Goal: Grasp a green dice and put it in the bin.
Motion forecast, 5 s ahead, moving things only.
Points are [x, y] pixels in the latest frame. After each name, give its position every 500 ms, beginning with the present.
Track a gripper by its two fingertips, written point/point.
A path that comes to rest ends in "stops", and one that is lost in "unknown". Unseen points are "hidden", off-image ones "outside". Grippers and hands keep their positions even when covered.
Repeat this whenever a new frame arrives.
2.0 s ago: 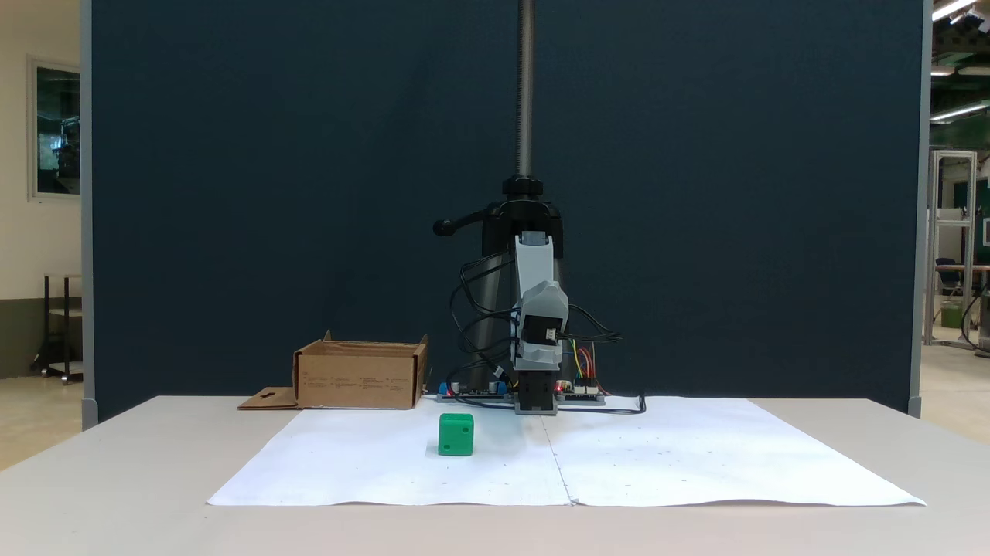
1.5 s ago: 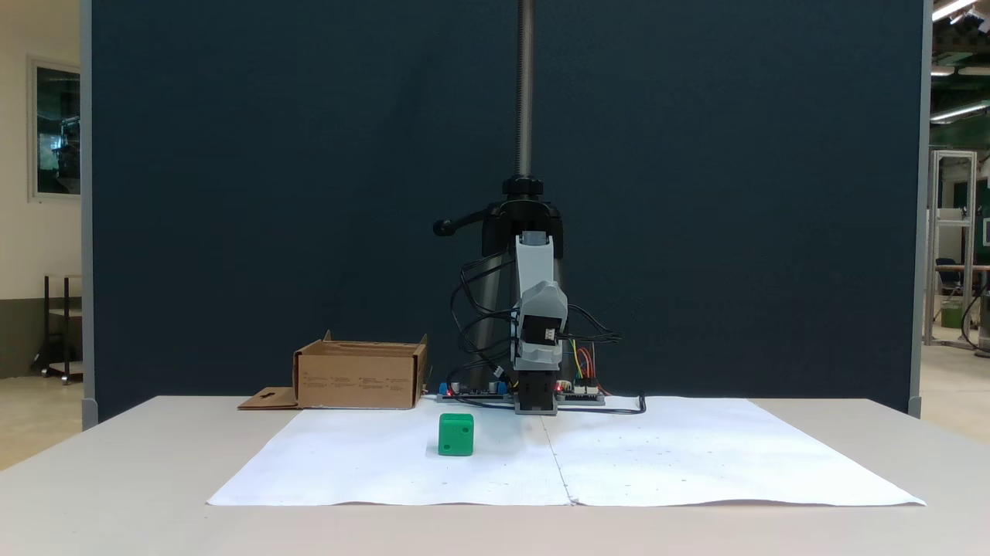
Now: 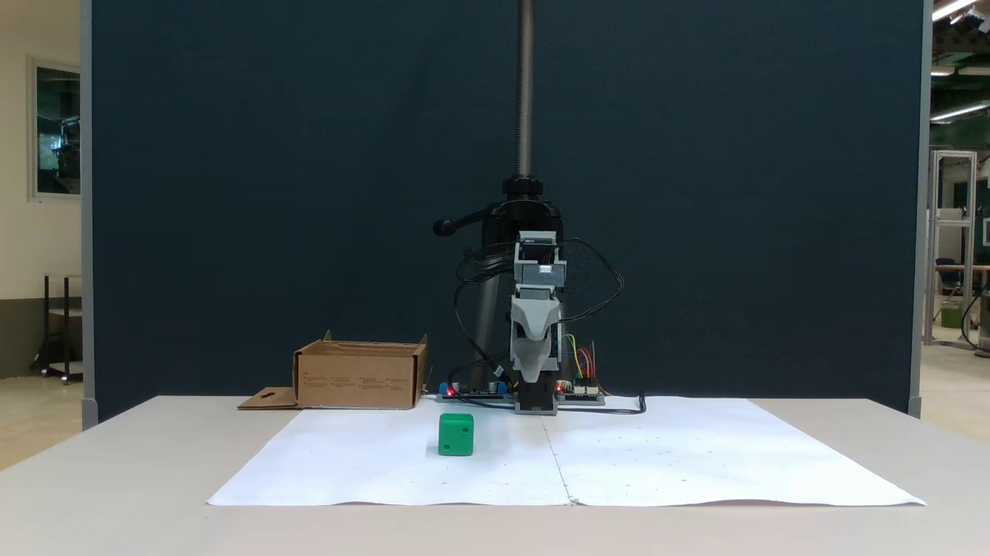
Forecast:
gripper: [545, 327]/[542, 360] [529, 339]/[530, 358] [493, 383]/[492, 388] [447, 394]/[456, 395] [450, 402]/[455, 397] [452, 418]/[456, 408] [448, 435]/[451, 426] [448, 458]/[452, 444] [449, 461]/[452, 447] [448, 466]/[451, 453] [449, 465]/[451, 455]

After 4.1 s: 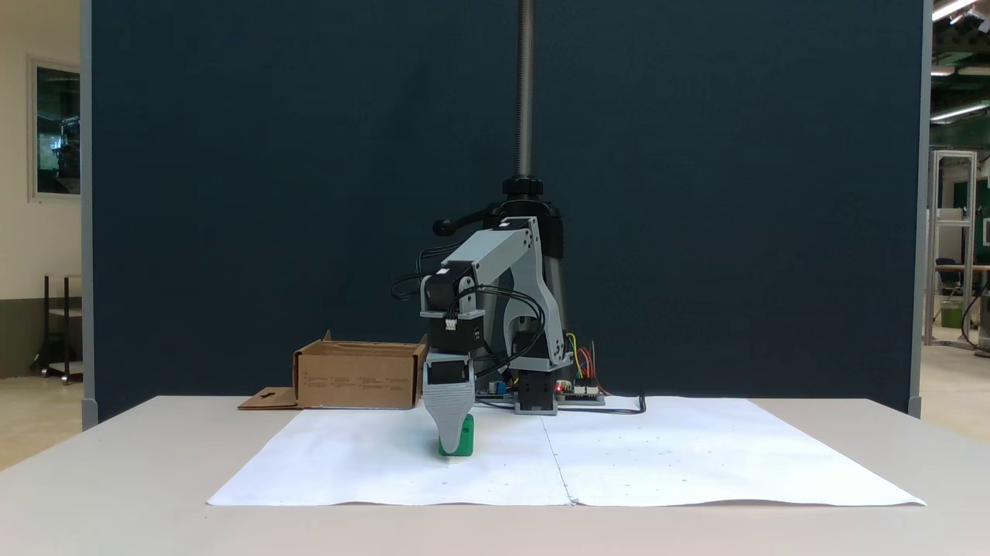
green dice: [456, 434] [456, 434] [456, 434] [445, 437] [407, 384] [354, 339] [327, 306] [338, 306] [365, 337] hidden hidden
gripper: [448, 462]/[451, 448] [448, 466]/[451, 453] [449, 465]/[451, 455] [436, 463]/[439, 458] [380, 394]/[392, 403] [317, 334]/[336, 348] [291, 283]/[305, 299] [311, 289]/[323, 303] [342, 340]/[358, 350] [328, 331]/[359, 349] [293, 232]/[313, 266]

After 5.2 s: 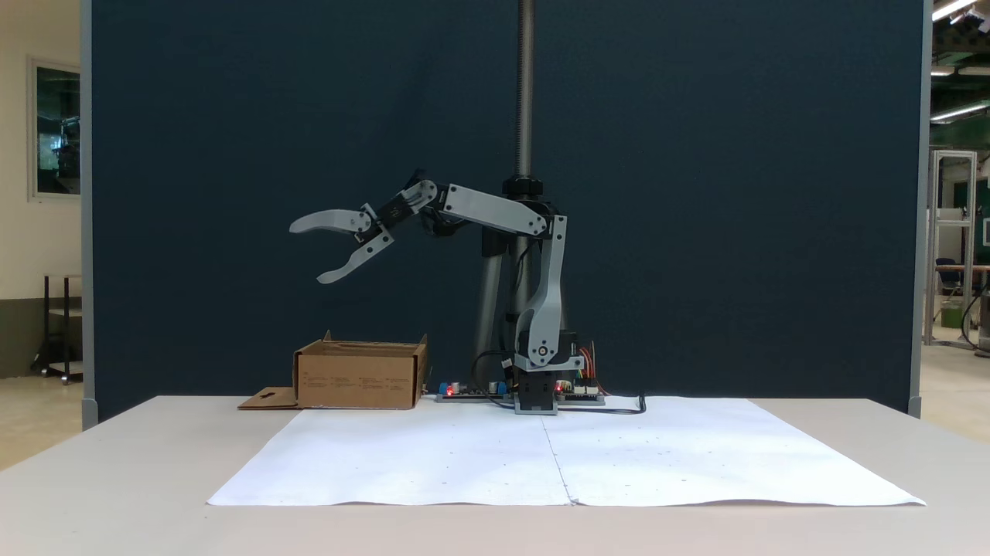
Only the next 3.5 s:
gripper: [280, 214]/[302, 254] [345, 203]/[369, 252] [451, 206]/[466, 259] [540, 343]/[546, 381] [561, 328]/[561, 373] [557, 309]/[559, 358] [554, 265]/[557, 315] [551, 263]/[554, 312]

